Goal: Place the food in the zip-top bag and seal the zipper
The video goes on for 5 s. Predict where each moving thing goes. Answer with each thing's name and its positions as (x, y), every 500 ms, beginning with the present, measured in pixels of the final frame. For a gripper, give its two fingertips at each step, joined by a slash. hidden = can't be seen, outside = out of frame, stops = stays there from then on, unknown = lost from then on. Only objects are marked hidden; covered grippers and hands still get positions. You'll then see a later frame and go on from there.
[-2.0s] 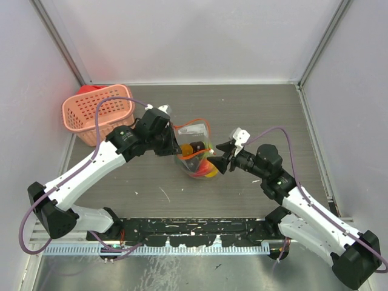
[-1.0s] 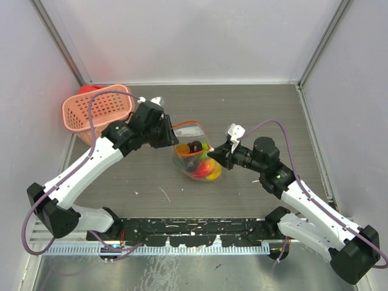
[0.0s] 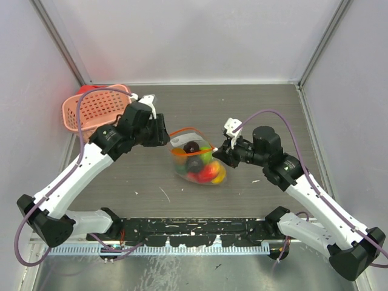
clear zip-top bag of toy food with orange zipper: (198, 158) (199, 158) (199, 160) (199, 161) (201, 165) (199, 170) (198, 172) (198, 171) (197, 174) (196, 176) (196, 177)
robot's left gripper: (159, 138)/(169, 138) (178, 136)/(190, 145) (196, 147)/(204, 160) (203, 155)/(205, 158) (204, 153)/(204, 154) (203, 156)/(204, 157) (204, 159)/(205, 160) (200, 154)/(202, 162) (201, 145)/(205, 167) (212, 152)/(211, 170) (212, 162)/(212, 166)
robot's right gripper: (213, 153)/(214, 152) (214, 153)/(215, 152) (213, 155)/(214, 153) (213, 155)/(213, 154) (213, 160)/(220, 149) (210, 163)/(218, 148) (206, 159)/(212, 148) (208, 157)/(208, 157) (207, 161)/(207, 161) (207, 164)/(207, 164) (206, 164)/(206, 164)

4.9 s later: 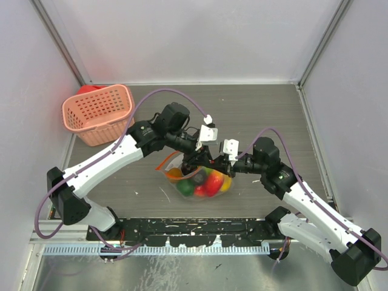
clear zip-top bag of toy food with orange zipper: (196, 177) (197, 178) (197, 177) (198, 175) (201, 172) (205, 168) (208, 166) (212, 164) (215, 162) (212, 160) (210, 159)
robot's left gripper: (213, 162)/(212, 167) (210, 161)/(210, 163) (199, 160)/(199, 161) (188, 162)/(188, 164) (180, 164)/(180, 166) (175, 164)/(175, 166) (173, 165)/(174, 166) (178, 166)/(179, 167) (178, 173)/(180, 173) (173, 162)/(174, 162) (156, 148)/(170, 148)
robot's right gripper: (206, 164)/(206, 164) (208, 164)/(208, 163) (209, 162)/(209, 162) (213, 158)/(213, 158) (218, 153)/(219, 153) (225, 149)/(225, 148) (231, 146)/(231, 146) (231, 143)/(231, 143) (223, 136)/(232, 133) (237, 132)/(260, 128) (261, 139)/(286, 142)

